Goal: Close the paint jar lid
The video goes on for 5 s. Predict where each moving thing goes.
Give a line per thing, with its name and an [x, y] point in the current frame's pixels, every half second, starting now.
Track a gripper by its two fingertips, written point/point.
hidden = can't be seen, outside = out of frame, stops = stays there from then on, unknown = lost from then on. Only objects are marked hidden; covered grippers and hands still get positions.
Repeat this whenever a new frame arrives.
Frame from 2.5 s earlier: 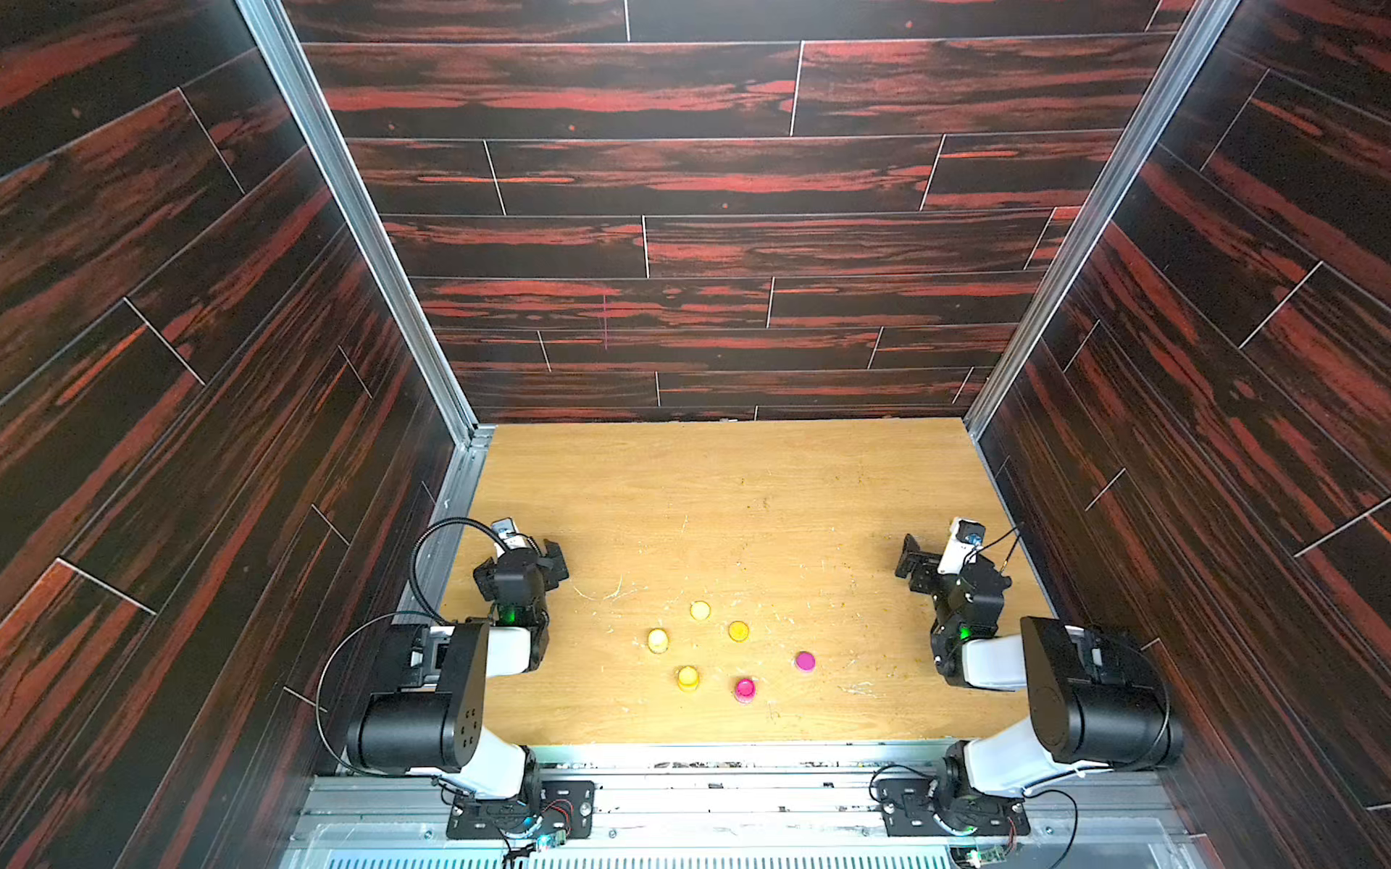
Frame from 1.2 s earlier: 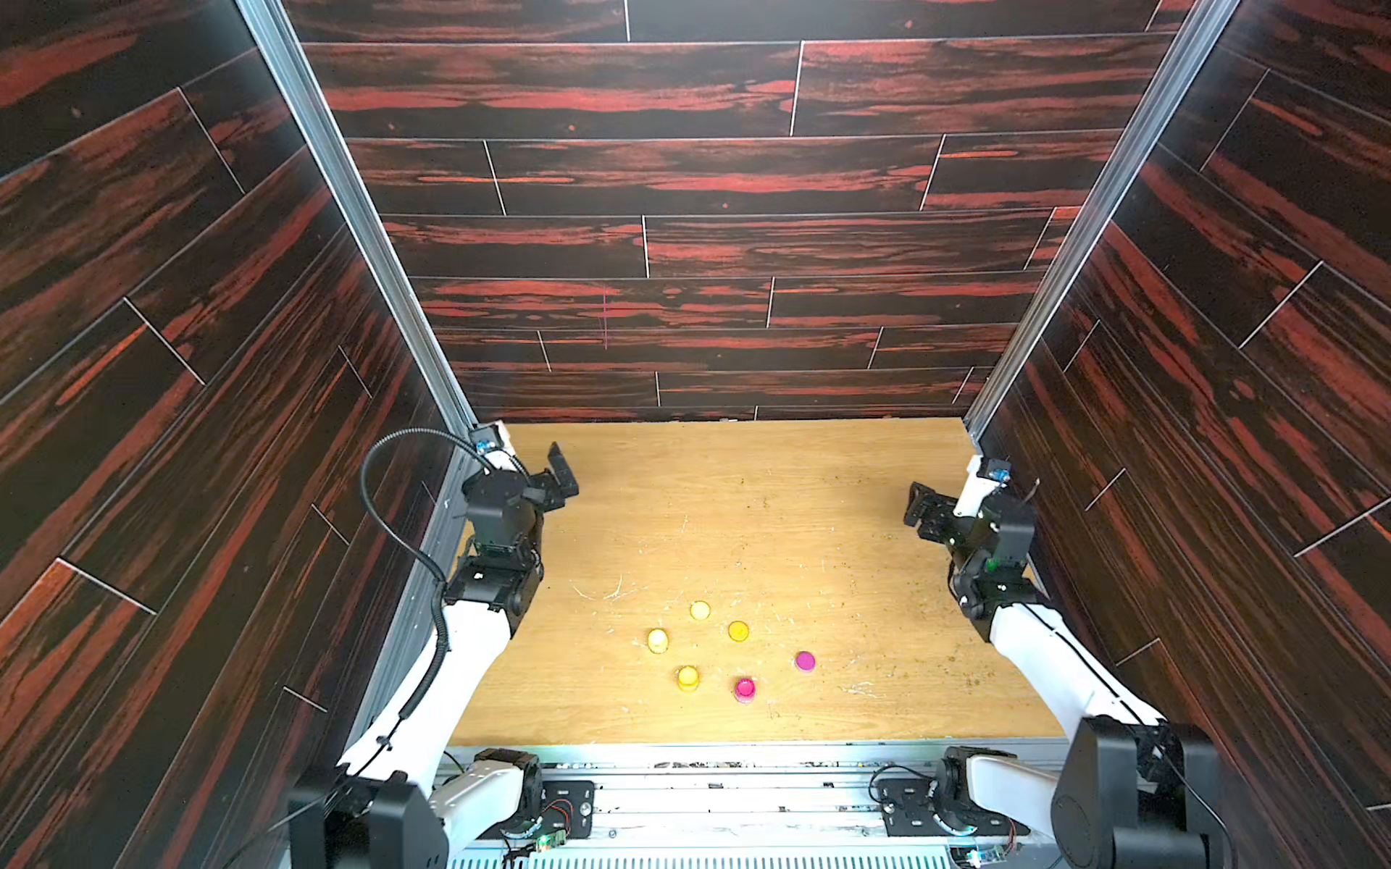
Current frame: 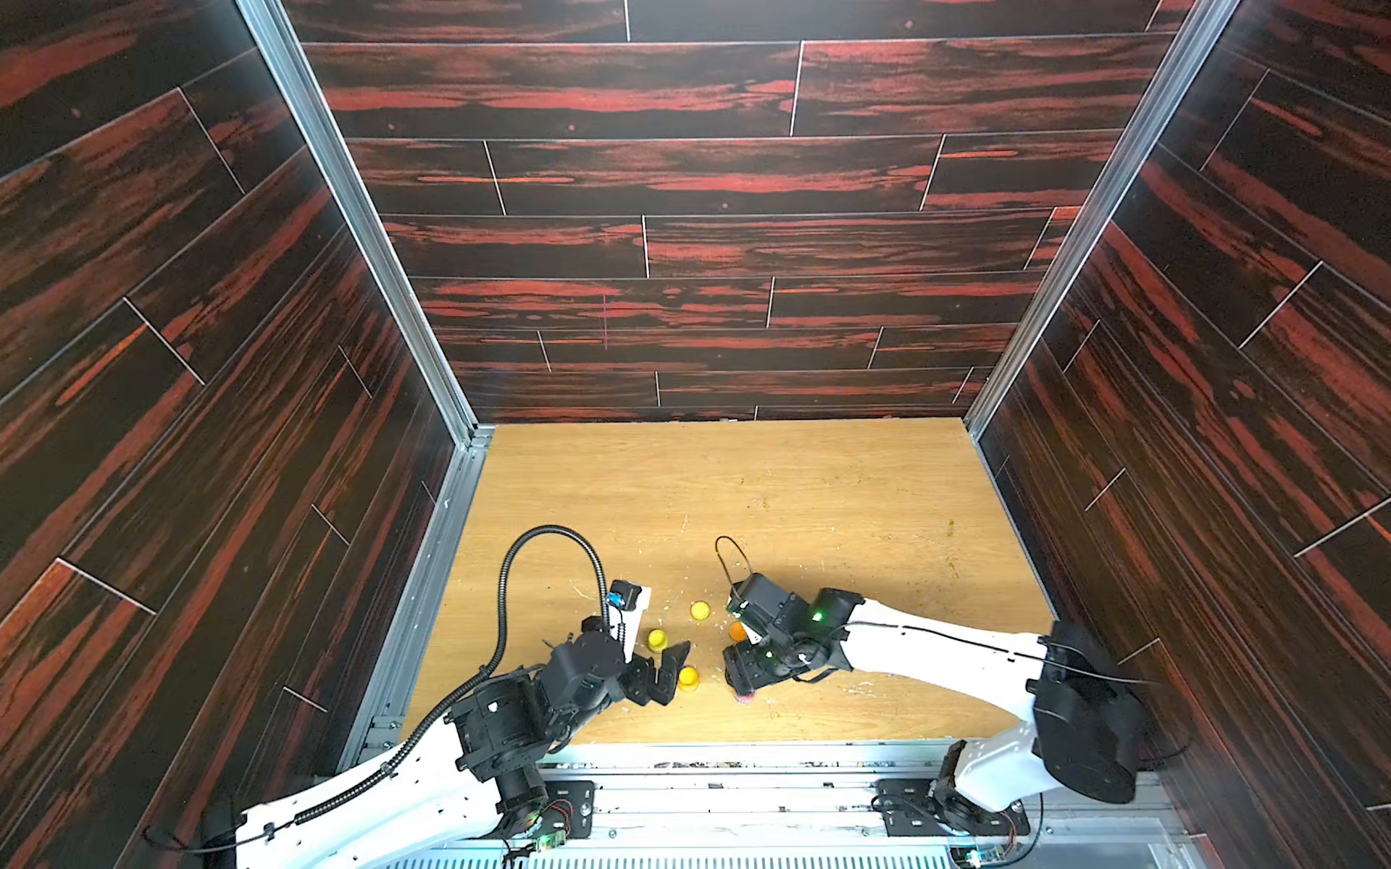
pink paint jar: [745, 689] hidden hidden hidden hidden hidden hidden [780, 541] [772, 550] stops
robot's left gripper: [632, 622]/[686, 646] [631, 616]/[687, 643] [631, 615]/[687, 642] [630, 614]/[686, 642] [635, 607]/[690, 635] [676, 590]/[728, 628] [704, 558]/[747, 596] [737, 544]/[767, 580] [749, 541]/[775, 577] [753, 542]/[775, 573] [759, 549]/[773, 571]
robot's right gripper: [729, 679]/[767, 665] [728, 691]/[759, 680] [730, 695]/[757, 686] [735, 696]/[753, 690] [744, 688]/[759, 682] [774, 626]/[789, 623] [786, 577]/[800, 575] [776, 540]/[789, 539] [765, 547]/[778, 547] stops

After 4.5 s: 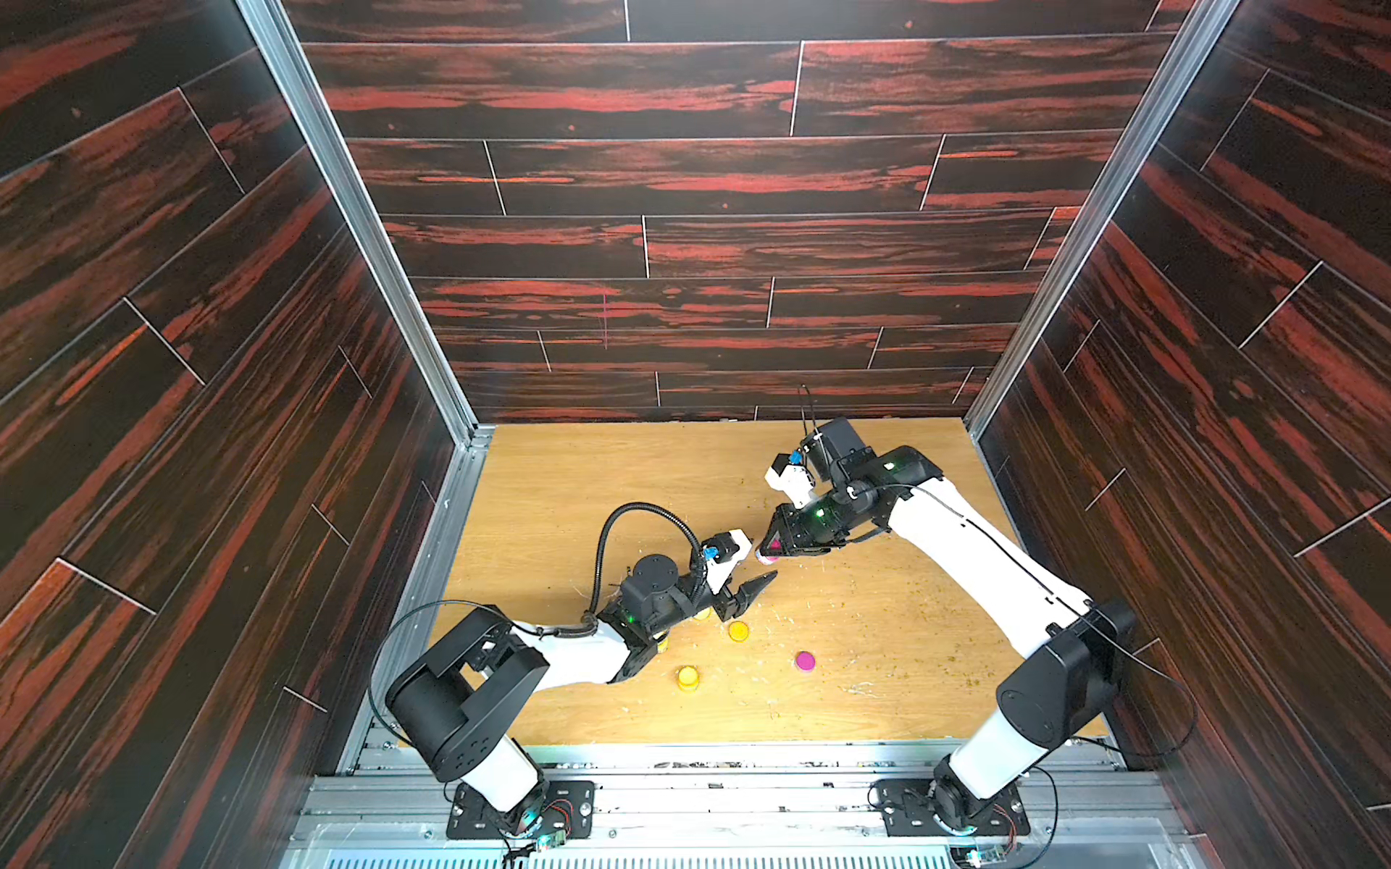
pink paint jar: [769, 552] [767, 554] [766, 555] [767, 556] [761, 543] [748, 534] [740, 536] [736, 538] stops
magenta jar lid: [804, 660] [804, 660] [804, 660] [804, 660] [804, 660] [804, 660] [804, 660] hidden hidden hidden [815, 558]
robot's left gripper: [753, 542]/[775, 573] [759, 549]/[773, 571] [761, 552]/[772, 570] [760, 552]/[771, 569] [753, 540]/[765, 556] [740, 533]/[754, 548] [730, 532]/[745, 547] [728, 536]/[742, 551] stops
robot's right gripper: [763, 551]/[776, 551] [762, 554]/[774, 554] [761, 557]/[776, 556] [758, 548]/[783, 547] [799, 537]/[830, 536] [796, 641]/[829, 639] [789, 662]/[819, 657] [792, 670]/[817, 666] [795, 671]/[816, 668] [799, 669]/[816, 666] [808, 577]/[825, 577]

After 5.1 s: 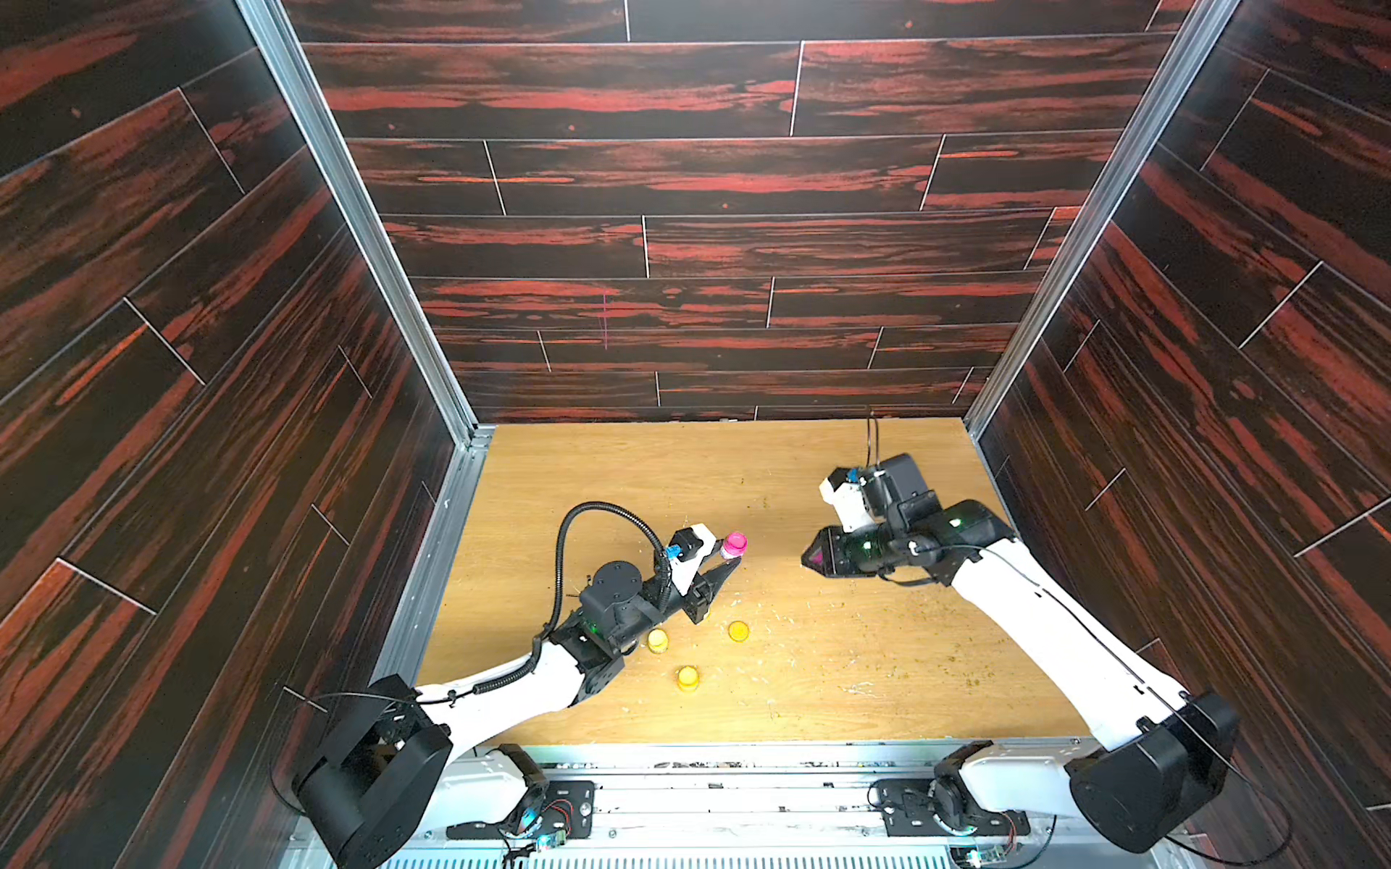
pink paint jar: [733, 545] [739, 546] [740, 547] [739, 548] [738, 550] [737, 551] [739, 555] [738, 560] [737, 565] stops
magenta jar lid: [815, 558] [781, 532] [764, 535] [754, 541] [749, 543] [748, 545] [748, 551] [746, 556] [744, 561] stops
robot's left gripper: [724, 544]/[738, 559] [730, 542]/[743, 558] [733, 544]/[746, 560] [735, 544]/[748, 560] [734, 546]/[746, 562] [734, 548]/[746, 564] [735, 554]/[746, 571] [736, 557]/[747, 574] [734, 564]/[745, 581] stops
robot's right gripper: [804, 561]/[820, 561] [769, 537]/[782, 535] [753, 539]/[764, 537] [746, 544]/[757, 542] [742, 549]/[754, 546] [741, 551]/[753, 547] [741, 559]/[754, 553] [742, 564]/[753, 556] [740, 571]/[750, 562] [740, 581]/[748, 570] [739, 584]/[748, 572]

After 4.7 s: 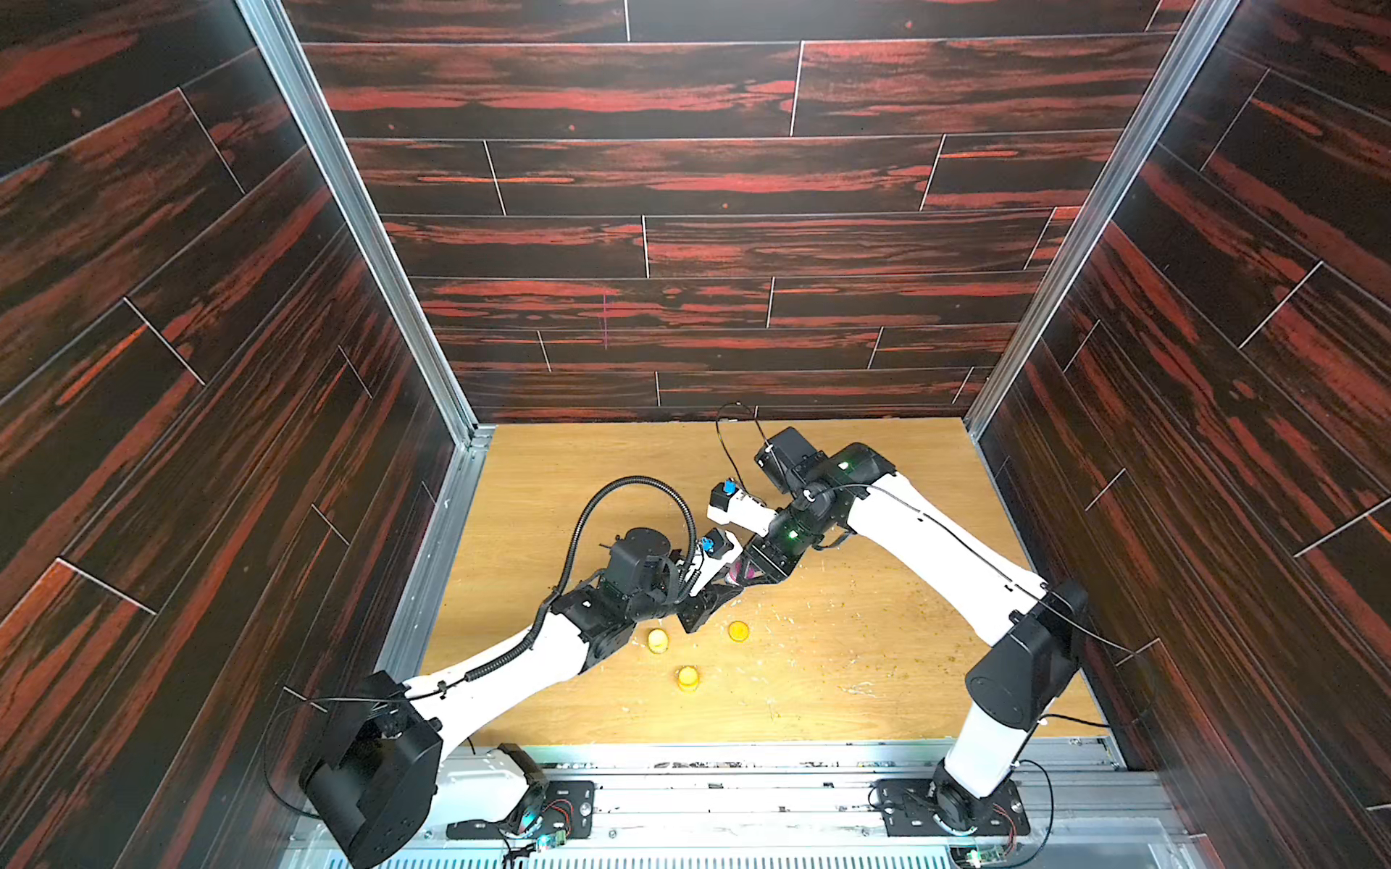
pink paint jar: [735, 574] [735, 574] [733, 571] [728, 563] [728, 554] [737, 549] [744, 546] [751, 549] stops
magenta jar lid: [741, 571] [741, 571] [739, 569] [733, 561] [733, 547] [742, 542] [749, 539] [755, 544] stops
robot's left gripper: [733, 574]/[743, 590] [733, 576]/[742, 592] [731, 574]/[741, 590] [720, 565]/[732, 580] [725, 553]/[737, 567] [739, 546]/[751, 562] [746, 544]/[758, 560] stops
robot's right gripper: [740, 582]/[748, 570] [739, 584]/[747, 572] [738, 583]/[745, 570] [724, 573]/[737, 565] [717, 560]/[740, 553] [732, 553]/[758, 544] [739, 548]/[766, 537] [738, 547]/[764, 536] [737, 529]/[765, 518] [760, 539]/[782, 519] [755, 548]/[772, 525]

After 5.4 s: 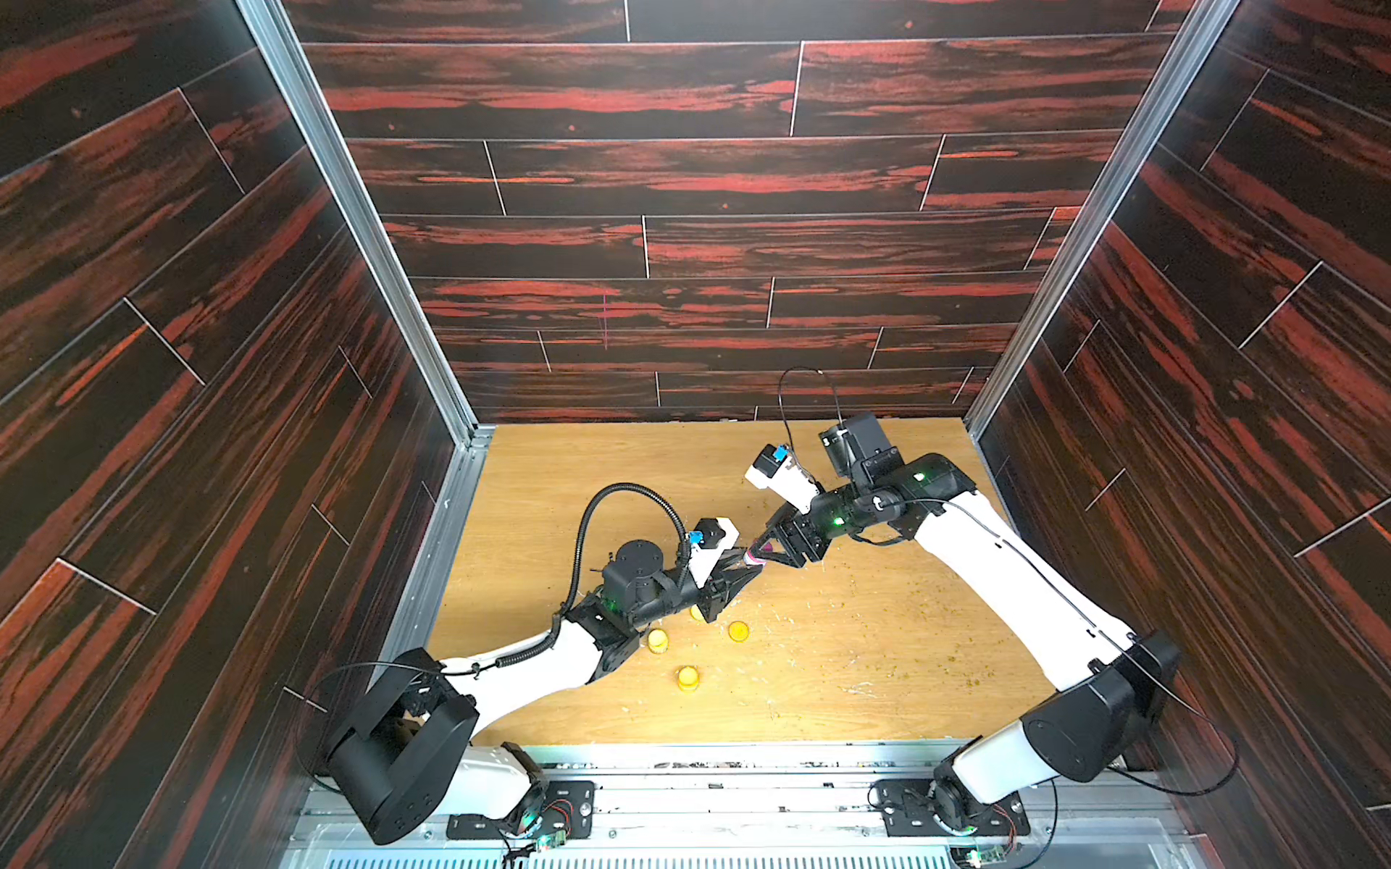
pink paint jar: [754, 554] [754, 554] [750, 554] [746, 546] [744, 533] [751, 541] [754, 546] [753, 546] [748, 540] [743, 535] [739, 526]
magenta jar lid: [759, 550] [759, 550] [755, 550] [753, 541] [750, 527] [754, 537] [757, 542] [757, 541] [752, 535] [748, 529] [743, 521]
robot's left gripper: [749, 553]/[760, 569] [749, 553]/[761, 568] [748, 552]/[759, 567] [736, 551]/[748, 564] [738, 530]/[751, 543] [743, 542]/[755, 556] [749, 548]/[760, 562] [749, 549]/[760, 563] [751, 546]/[762, 560] [749, 544]/[761, 558] [733, 525]/[747, 534]
robot's right gripper: [753, 551]/[769, 528] [755, 552]/[767, 535] [753, 551]/[761, 541] [740, 548]/[752, 544] [742, 523]/[768, 517] [764, 527]/[783, 508] [761, 539]/[775, 518] [756, 546]/[769, 527] [750, 549]/[762, 532] [747, 545]/[756, 535] [726, 527]/[754, 522]

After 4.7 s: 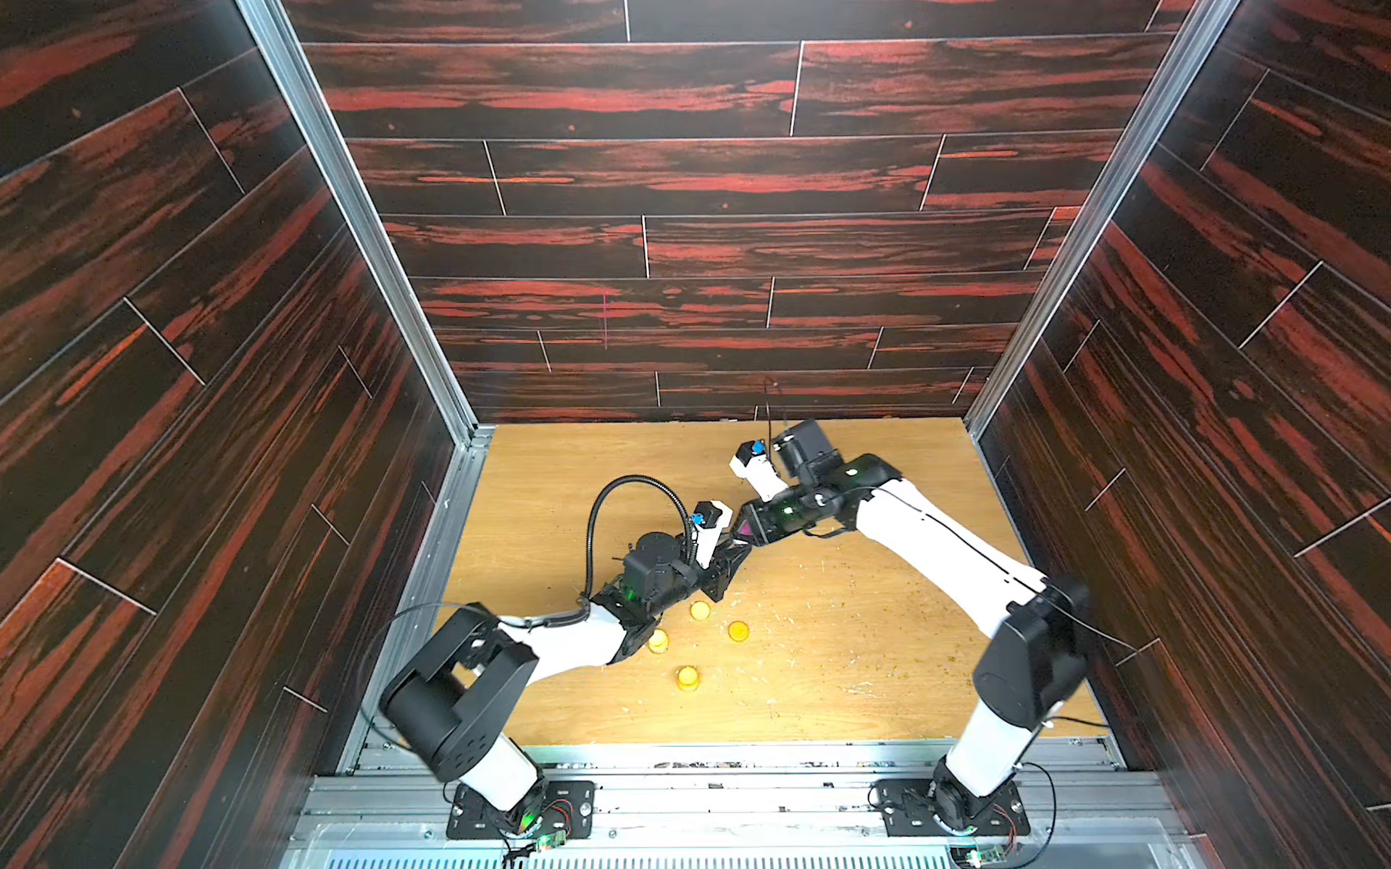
pink paint jar: [741, 532] [738, 521] [742, 527] [745, 534] [744, 533] [735, 511] stops
magenta jar lid: [745, 526] [741, 516] [745, 523] [750, 530] [750, 528] [741, 507] stops
robot's left gripper: [739, 537]/[752, 547] [729, 515]/[742, 525] [740, 533]/[751, 544] [741, 536]/[752, 548] [741, 537]/[751, 549] [732, 510]/[746, 517] [724, 508]/[737, 518] [735, 526]/[746, 538] [735, 528]/[746, 540] [728, 514]/[742, 523] [726, 518]/[740, 529]
robot's right gripper: [732, 534]/[746, 529] [742, 520]/[769, 506] [746, 536]/[763, 514] [741, 537]/[754, 518] [741, 533]/[749, 522] [729, 501]/[744, 498] [746, 504]/[771, 488] [732, 530]/[746, 511] [733, 524]/[742, 514] [727, 505]/[756, 501] [738, 500]/[768, 494]

